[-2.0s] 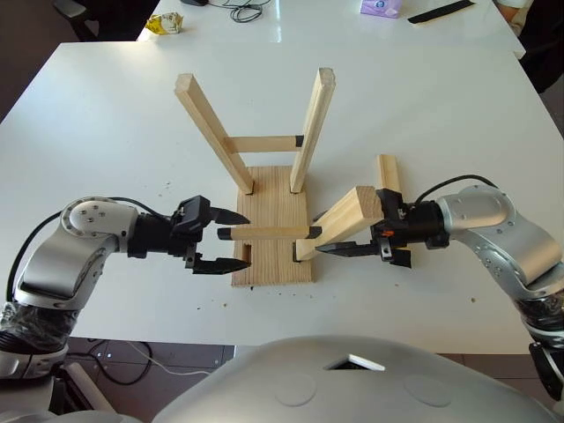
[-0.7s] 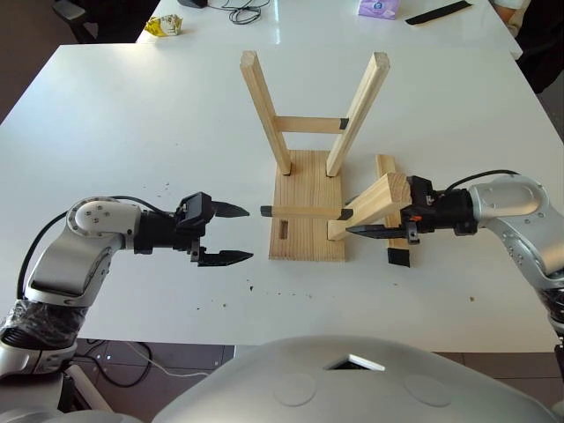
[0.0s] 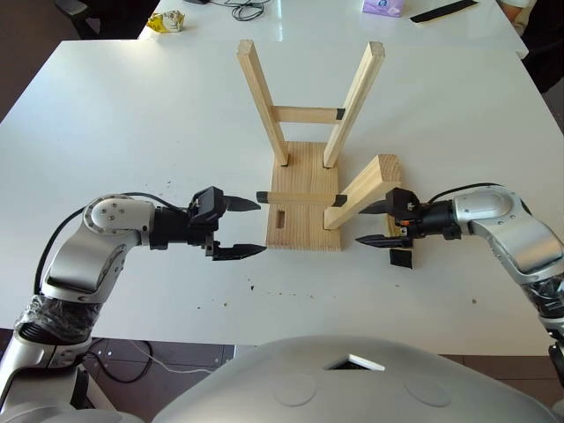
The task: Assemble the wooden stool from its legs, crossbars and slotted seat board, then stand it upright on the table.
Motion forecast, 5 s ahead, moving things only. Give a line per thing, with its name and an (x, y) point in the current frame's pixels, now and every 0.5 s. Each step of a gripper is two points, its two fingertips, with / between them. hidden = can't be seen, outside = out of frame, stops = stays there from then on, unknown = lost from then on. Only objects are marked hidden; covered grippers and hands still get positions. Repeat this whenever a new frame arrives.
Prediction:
slotted wooden stool leg: (394, 210) (394, 210) (396, 208) (397, 207) (398, 206) (398, 206) (397, 203) (448, 105) (418, 25) (340, 55) (332, 60)
left gripper: (261, 207)/(266, 248) (239, 191)/(253, 229) (238, 191)/(255, 228) (238, 191)/(256, 227) (234, 187)/(254, 222) (223, 178)/(245, 211) (144, 65)/(189, 87) (180, 0)/(218, 4) (311, 2)/(340, 28) (364, 16)/(381, 67) (370, 32)/(377, 74)
right gripper: (358, 211)/(355, 239) (412, 194)/(388, 219) (416, 198)/(389, 215) (421, 202)/(390, 211) (420, 208)/(389, 212) (414, 217)/(387, 221) (412, 214)/(391, 218) (461, 126)/(437, 134) (437, 38)/(416, 71) (391, 87)/(378, 128) (394, 99)/(384, 144)

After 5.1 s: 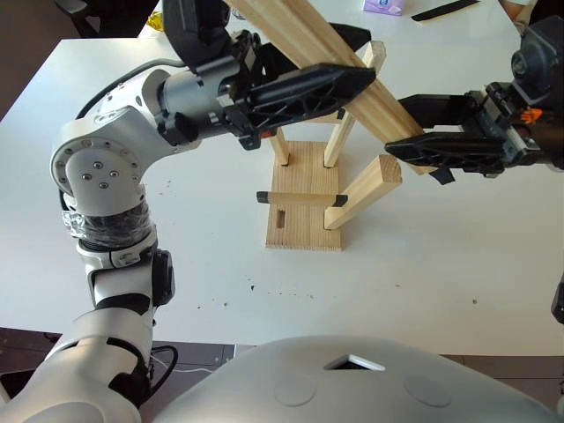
slotted wooden stool leg: (330, 62) (317, 66) (325, 58) (262, 27) (210, 85) (190, 144) (204, 168) (219, 193) (224, 192) (220, 202) (218, 200)
left gripper: (371, 34)/(376, 73) (365, 52)/(369, 90) (353, 28)/(358, 60) (236, 4)/(242, 10) (211, 73)/(218, 89) (219, 137)/(227, 165) (233, 160)/(239, 188) (247, 182)/(251, 210) (251, 182)/(254, 210) (249, 192)/(249, 221) (246, 191)/(246, 219)
right gripper: (394, 101)/(384, 147) (387, 109)/(378, 155) (391, 99)/(393, 154) (440, 114)/(439, 147) (434, 162)/(429, 194) (420, 197)/(413, 232) (417, 201)/(411, 237) (414, 205)/(410, 242) (410, 209)/(405, 247) (407, 209)/(402, 247) (400, 213)/(396, 251)

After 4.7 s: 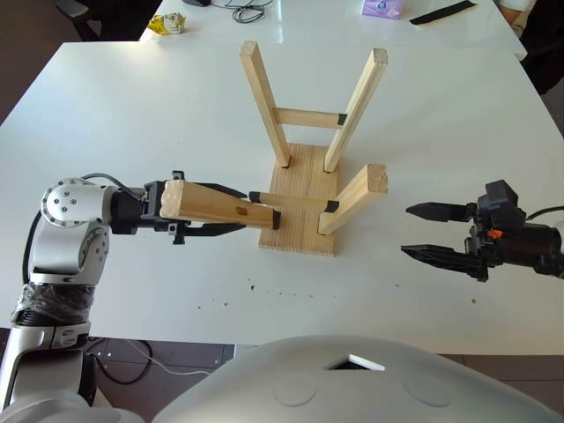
slotted wooden stool leg: (219, 206) (217, 196) (221, 189) (221, 189) (221, 189) (223, 187) (226, 183) (227, 182) stops
left gripper: (248, 197)/(248, 226) (245, 187)/(245, 215) (250, 182)/(248, 210) (250, 183)/(248, 210) (250, 183)/(248, 210) (251, 182)/(249, 209) (254, 179)/(251, 207) stops
right gripper: (405, 210)/(401, 248) (397, 215)/(392, 254) (387, 219)/(382, 259) (380, 194)/(378, 243) (373, 169)/(374, 227) (366, 160)/(368, 213) (359, 175)/(360, 201) (356, 184)/(356, 195) (406, 158)/(407, 190) (401, 168)/(399, 206) (368, 195)/(361, 229)

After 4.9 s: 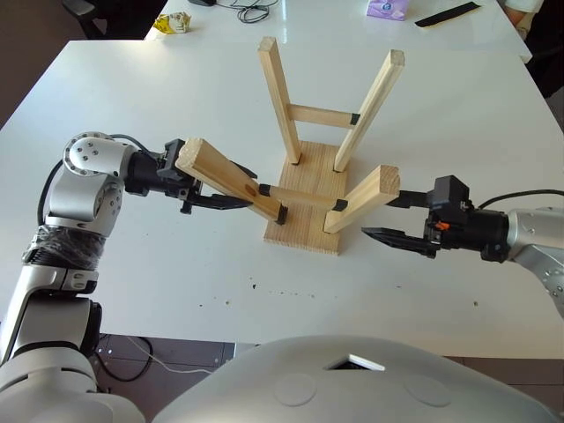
wooden stool assembly: (323, 164) (322, 165) (322, 166) (321, 168) (317, 168) (318, 168) (319, 167) (315, 169) (318, 168) (327, 166) (338, 154)
slotted wooden stool leg: (229, 179) (231, 183) (233, 188) (233, 192) (228, 193) (229, 190) (232, 187) (234, 202) (243, 201) (256, 195) (279, 185)
left gripper: (257, 176)/(254, 204) (260, 182)/(255, 209) (262, 187)/(257, 214) (263, 191)/(257, 219) (258, 191)/(255, 219) (258, 187)/(256, 214) (259, 183)/(259, 210) (261, 196)/(261, 223) (269, 197)/(267, 223) (279, 192)/(277, 217) (297, 182)/(299, 207)
right gripper: (368, 196)/(361, 229) (368, 195)/(359, 226) (368, 194)/(356, 223) (368, 193)/(356, 222) (372, 194)/(362, 225) (374, 193)/(364, 224) (375, 193)/(365, 223) (375, 191)/(366, 222) (372, 191)/(360, 223) (364, 188)/(354, 220) (393, 211)/(383, 240)

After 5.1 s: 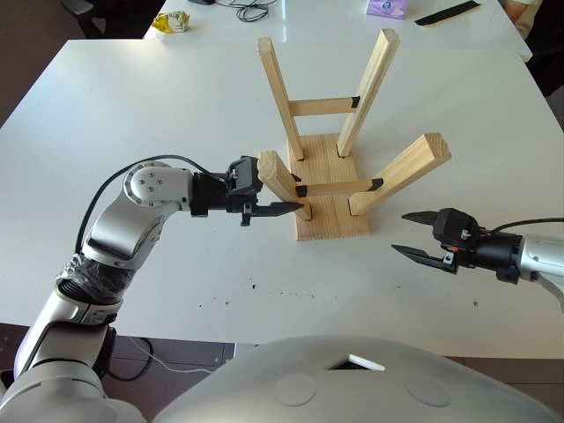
wooden stool assembly: (340, 151) (340, 147) (340, 144) (340, 141) (340, 140) (336, 132) (335, 130) (333, 129) (327, 126) (321, 124) (315, 128)
slotted wooden stool leg: (284, 183) (287, 179) (291, 174) (294, 169) (295, 168) (293, 158) (293, 156) (294, 156) (298, 155) (302, 154) (285, 161)
left gripper: (301, 180)/(304, 205) (304, 175)/(307, 200) (307, 171)/(309, 195) (309, 167)/(312, 190) (309, 165)/(313, 190) (279, 182)/(287, 208) (263, 185)/(276, 214) (265, 180)/(280, 209) (266, 168)/(283, 197) (266, 156)/(285, 185) (258, 147)/(278, 177)
right gripper: (401, 217)/(391, 245) (375, 194)/(362, 218) (350, 170)/(333, 190) (324, 147)/(303, 163) (346, 32)/(315, 53) (347, 2)/(315, 25) (299, 0)/(262, 14) (279, 3)/(243, 4) (365, 9)/(333, 12) (452, 15)/(422, 21) (408, 71)/(385, 83)

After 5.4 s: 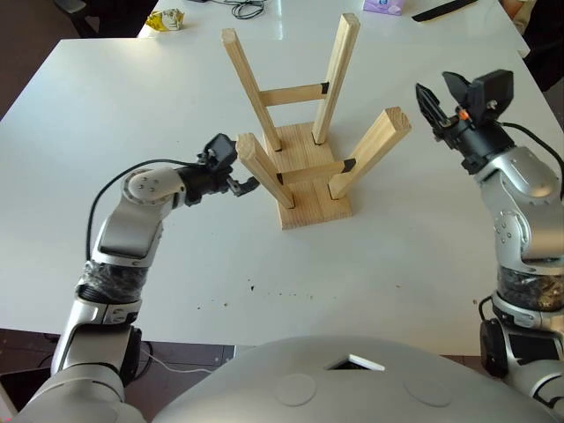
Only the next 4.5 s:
wooden stool assembly: (313, 137) (316, 135) (308, 132) (336, 139) (346, 141) (346, 141) (356, 146) (339, 155) (328, 165) (325, 168)
slotted wooden stool leg: (264, 169) (272, 169) (252, 153) (315, 177) (342, 180) (342, 180) (358, 189) (286, 170) (252, 196) (251, 205)
left gripper: (248, 145)/(266, 175) (272, 164)/(292, 197) (266, 165)/(285, 197) (308, 187)/(324, 230) (266, 191)/(275, 230) (217, 113)/(243, 128) (267, 115)/(292, 131) (253, 144)/(275, 166) (257, 168)/(266, 200) (233, 172)/(245, 206)
right gripper: (442, 72)/(417, 84) (401, 102)/(379, 113) (382, 116)/(359, 130) (430, 135)/(406, 145) (433, 171)/(414, 183) (393, 217)/(383, 234) (388, 216)/(379, 234) (387, 203)/(376, 217) (390, 200)/(379, 213) (411, 202)/(399, 218)

